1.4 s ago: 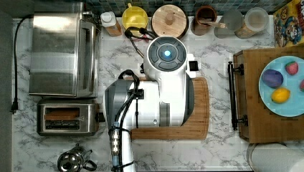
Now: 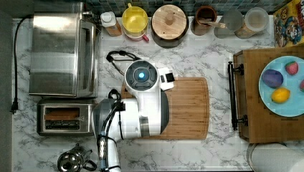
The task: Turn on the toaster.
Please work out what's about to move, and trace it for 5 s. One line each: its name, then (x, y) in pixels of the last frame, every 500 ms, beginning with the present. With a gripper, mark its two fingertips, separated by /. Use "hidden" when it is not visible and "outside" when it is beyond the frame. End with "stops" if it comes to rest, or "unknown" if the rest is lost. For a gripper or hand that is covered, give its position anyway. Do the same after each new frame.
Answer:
gripper: (147, 92)/(143, 90) (133, 112)/(129, 111) (124, 116)/(120, 115) (114, 117)/(109, 117) (106, 120)/(101, 119) (101, 123)/(96, 123) (103, 120)/(99, 120) (108, 120)/(104, 120) (108, 120)/(104, 119) (109, 119)/(105, 119) (110, 118)/(107, 117)

